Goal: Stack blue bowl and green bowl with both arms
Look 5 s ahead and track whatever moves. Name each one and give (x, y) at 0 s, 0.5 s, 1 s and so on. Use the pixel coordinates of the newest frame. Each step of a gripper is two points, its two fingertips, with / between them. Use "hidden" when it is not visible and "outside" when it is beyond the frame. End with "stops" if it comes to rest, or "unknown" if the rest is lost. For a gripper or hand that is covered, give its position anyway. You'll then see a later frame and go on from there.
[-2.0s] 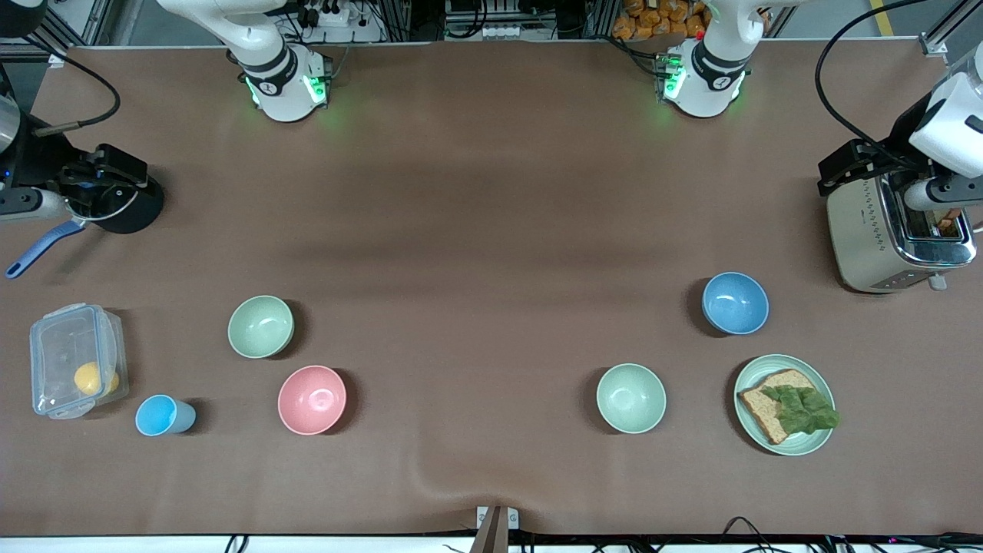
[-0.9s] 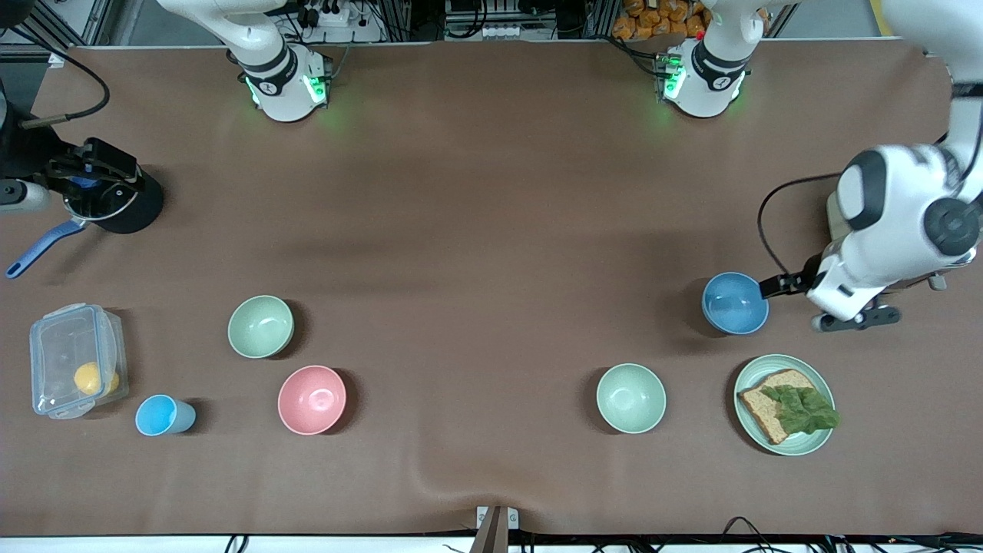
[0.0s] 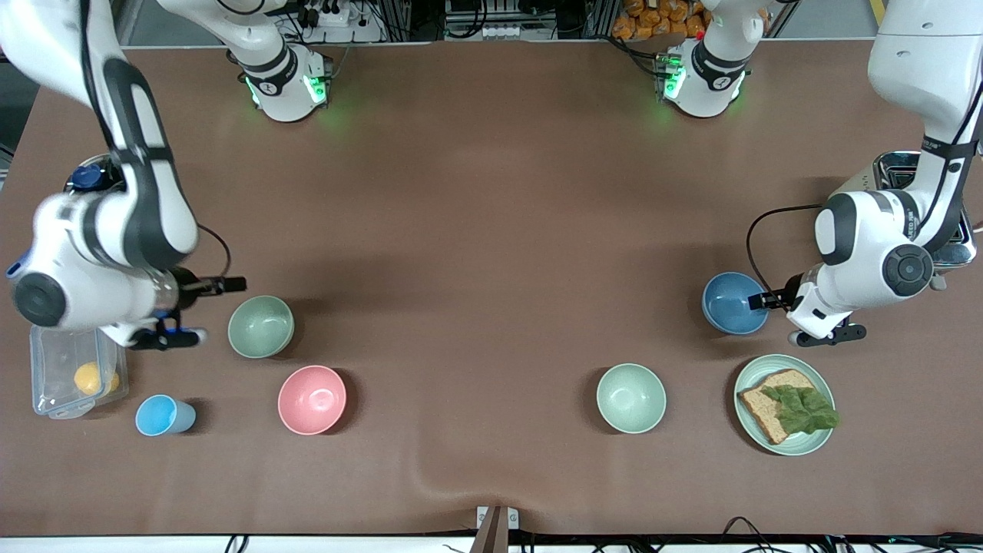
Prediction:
green bowl: (261, 327) (261, 327) (266, 326) (290, 312) (357, 316) (425, 320) (488, 324) stops
blue bowl: (736, 303) (736, 303) (736, 309) (734, 309) (733, 309) (732, 310) (731, 310) (728, 312) (725, 318) (691, 319) (619, 311)
robot's left gripper: (752, 306)/(785, 301) (754, 306)/(770, 303) (761, 306)/(763, 306) (761, 307)/(763, 307) (759, 308)/(761, 307) (758, 308)/(760, 308) (757, 308)/(759, 308) (755, 309)/(757, 309) (754, 319)/(756, 318) (726, 323)/(728, 323) (652, 310)/(654, 310)
robot's right gripper: (200, 287)/(243, 284) (223, 323)/(263, 320) (245, 324)/(264, 323) (269, 311)/(272, 311) (355, 295)/(358, 295) (447, 295)/(449, 296) (476, 301)/(480, 304) (480, 295)/(497, 321) (442, 312)/(452, 353) (427, 318)/(437, 358) (445, 318)/(455, 356)

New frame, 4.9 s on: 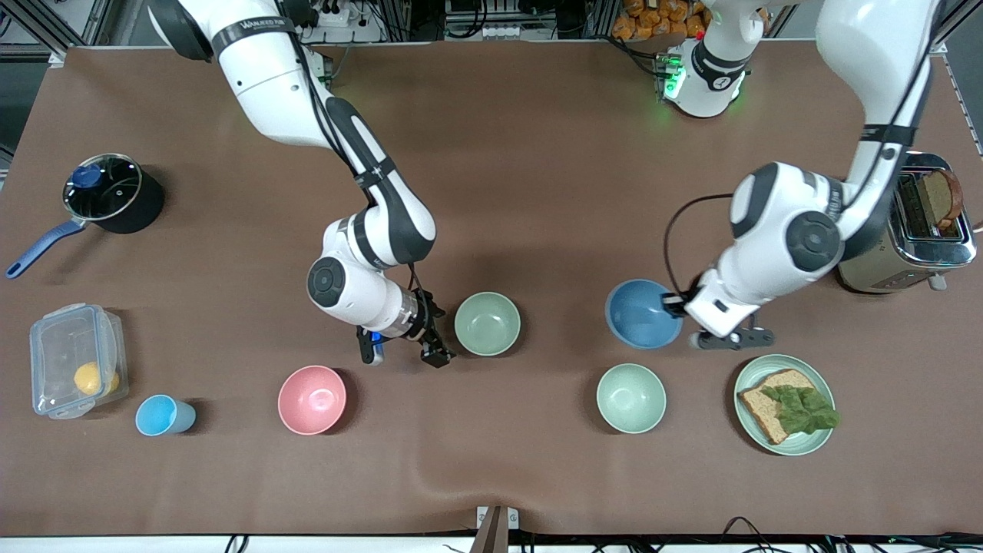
blue bowl: (644, 313) (559, 304) (511, 309) (492, 318) (488, 323) stops
robot's left gripper: (674, 315)/(676, 315) (588, 299)/(591, 298) (534, 302)/(536, 301) (517, 309)/(519, 309) (515, 314)/(517, 314) (511, 314)/(512, 313) (505, 317)/(518, 312) (490, 327)/(528, 314) (560, 327)/(604, 310) (758, 256)/(819, 248) (774, 221)/(836, 216)
robot's right gripper: (443, 316)/(453, 355) (450, 315)/(461, 352) (429, 311)/(439, 350) (440, 316)/(445, 355) (440, 316)/(446, 355) (439, 317)/(445, 355) (438, 317)/(445, 355) (433, 320)/(444, 357) (383, 323)/(409, 354) (291, 309)/(331, 325) (189, 264)/(237, 268)

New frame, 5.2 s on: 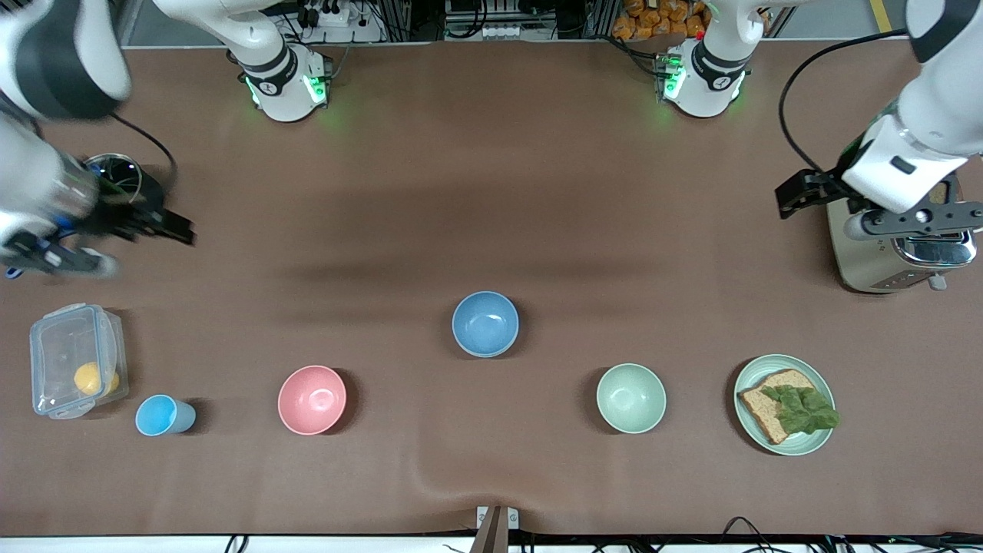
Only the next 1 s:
robot's left gripper: (782, 216)/(844, 210) (802, 212)/(866, 207) (790, 210)/(854, 206)
robot's right gripper: (141, 239)/(194, 242) (66, 216)/(123, 218) (59, 217)/(119, 219)

